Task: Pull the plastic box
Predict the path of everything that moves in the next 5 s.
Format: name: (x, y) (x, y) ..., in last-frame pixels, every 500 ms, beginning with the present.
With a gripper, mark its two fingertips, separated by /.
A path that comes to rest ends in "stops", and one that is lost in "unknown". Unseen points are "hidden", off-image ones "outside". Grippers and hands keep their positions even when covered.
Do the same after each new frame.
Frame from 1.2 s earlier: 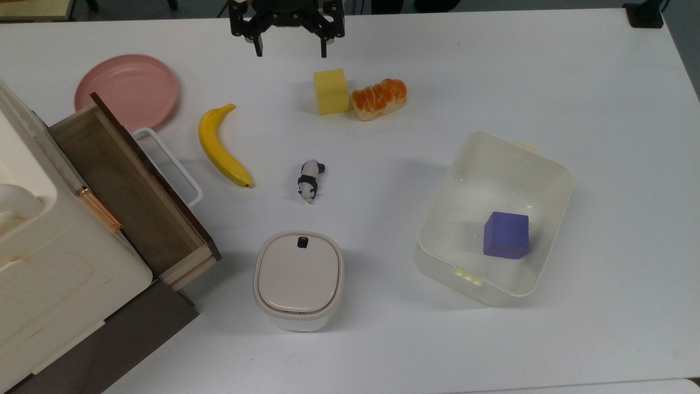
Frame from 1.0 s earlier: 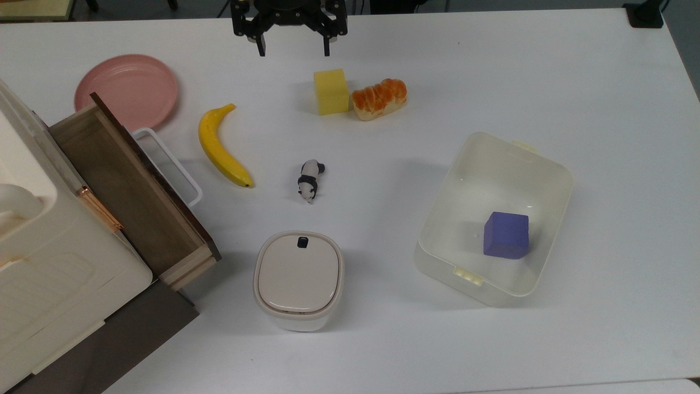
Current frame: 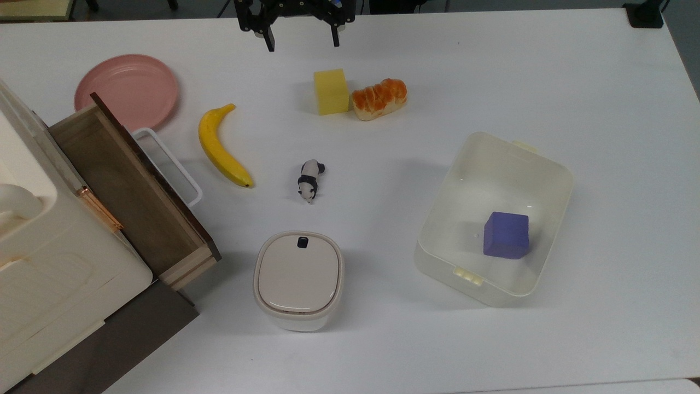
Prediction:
translucent plastic box: (494, 219) (494, 219) (494, 219) (494, 219) (494, 219) (494, 219) (494, 219) (492, 217) (480, 205) (453, 187) (434, 175)
purple cube: (506, 235) (506, 235) (506, 235) (506, 235) (506, 235) (506, 235) (506, 235) (505, 233) (494, 220) (467, 204) (449, 192)
gripper: (275, 48)/(334, 43) (276, 49)/(334, 44) (290, 67)/(349, 58) (379, 126)/(434, 105) (431, 176)/(463, 141) (472, 208)/(493, 171) (468, 216)/(486, 180) (454, 208)/(472, 172) (432, 183)/(452, 148) (413, 160)/(435, 124) (393, 146)/(416, 111)

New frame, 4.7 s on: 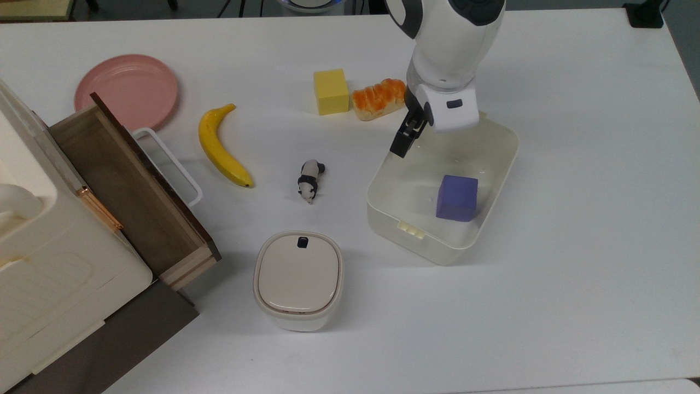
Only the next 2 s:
translucent plastic box: (443, 182) (430, 172) stops
purple cube: (457, 198) (445, 189) stops
gripper: (403, 154)/(426, 118) (392, 139)/(416, 104) (384, 99)/(420, 71) (308, 42)/(362, 31) (274, 13)/(334, 16)

